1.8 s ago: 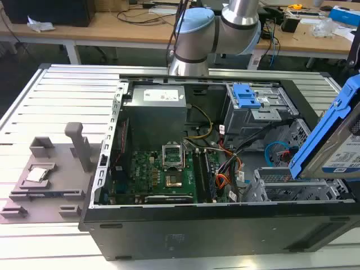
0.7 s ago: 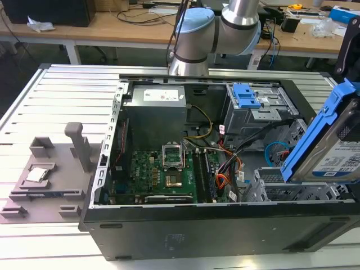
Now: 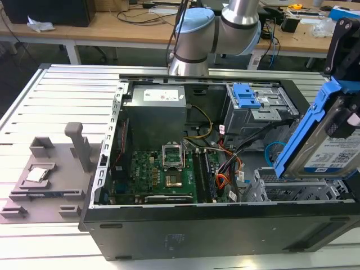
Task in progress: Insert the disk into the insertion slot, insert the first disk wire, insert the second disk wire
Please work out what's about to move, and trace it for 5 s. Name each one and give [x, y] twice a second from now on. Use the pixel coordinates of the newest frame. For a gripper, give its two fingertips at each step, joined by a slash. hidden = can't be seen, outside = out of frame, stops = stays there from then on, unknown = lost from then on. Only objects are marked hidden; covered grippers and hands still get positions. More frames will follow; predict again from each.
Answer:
hard disk in blue caddy: [340, 132] [336, 130] [332, 130] [330, 131] [328, 134] [324, 138] [321, 141] [319, 144] [317, 147] [315, 149] [313, 152]
gripper: [323, 116]/[334, 132] [316, 112]/[326, 127] [313, 113]/[323, 128] [311, 115]/[321, 131] [308, 119]/[317, 134] [303, 122]/[312, 137] [301, 123]/[310, 137] [300, 124]/[308, 138] [298, 127]/[306, 141] [295, 132]/[303, 146] [293, 134]/[301, 148]

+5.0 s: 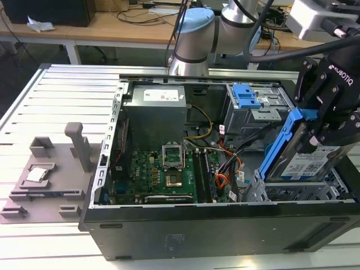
hard disk in blue caddy: [313, 152] [311, 155] [310, 157] [308, 159] [307, 161] [306, 163] [306, 165] [302, 170] [288, 188] [282, 196] [282, 196]
gripper: [293, 134]/[301, 148] [292, 137]/[299, 151] [290, 139]/[297, 153] [288, 142]/[295, 156] [287, 145]/[294, 158] [285, 147]/[292, 161] [285, 147]/[292, 161] [285, 145]/[293, 162] [285, 145]/[293, 162] [287, 152]/[289, 156] [288, 154]/[288, 154]

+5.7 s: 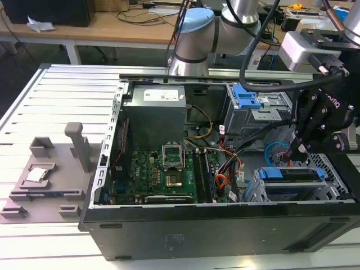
gripper: [292, 154]/[292, 154] [300, 153]/[300, 153] [302, 154]/[302, 154] [302, 154]/[302, 154] [302, 154]/[302, 154] [302, 154]/[302, 155] [301, 149]/[306, 159] [306, 150]/[311, 160] [302, 149]/[307, 159] [296, 150]/[301, 159] [296, 151]/[300, 160]

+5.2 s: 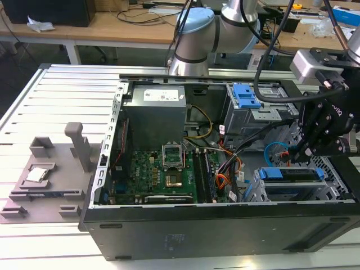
orange-red disk wire with black connector: [287, 156] [288, 157] [290, 158] [291, 158] [292, 159] [296, 162] [297, 163] [297, 164] [295, 162] [294, 161] [292, 161]
gripper: [296, 153]/[299, 158] [297, 154]/[298, 157] [297, 154]/[298, 157] [303, 155]/[304, 158] [306, 158]/[307, 162] [308, 163]/[310, 167] [310, 167]/[312, 170] [310, 167]/[311, 171] [307, 164]/[308, 168] [304, 163]/[306, 166] [303, 164]/[305, 167]

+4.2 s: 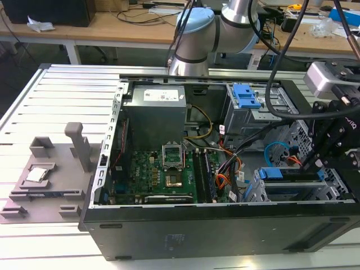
gripper: [306, 163]/[307, 167] [304, 163]/[305, 167] [303, 164]/[305, 168] [304, 165]/[305, 168] [304, 165]/[306, 168] [304, 165]/[305, 168] [303, 166]/[305, 169] [302, 166]/[304, 170] [302, 164]/[306, 171] [306, 159]/[309, 166] [311, 153]/[315, 159]

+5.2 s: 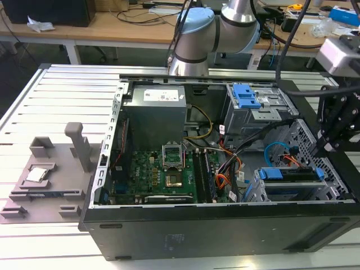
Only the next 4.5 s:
gripper: [314, 152]/[316, 155] [320, 147]/[320, 147] [320, 147]/[320, 147] [320, 147]/[320, 147] [320, 147]/[320, 147] [320, 147]/[320, 147] [314, 147]/[314, 147] [307, 147]/[307, 147] [307, 147]/[307, 147] [304, 141]/[310, 153]

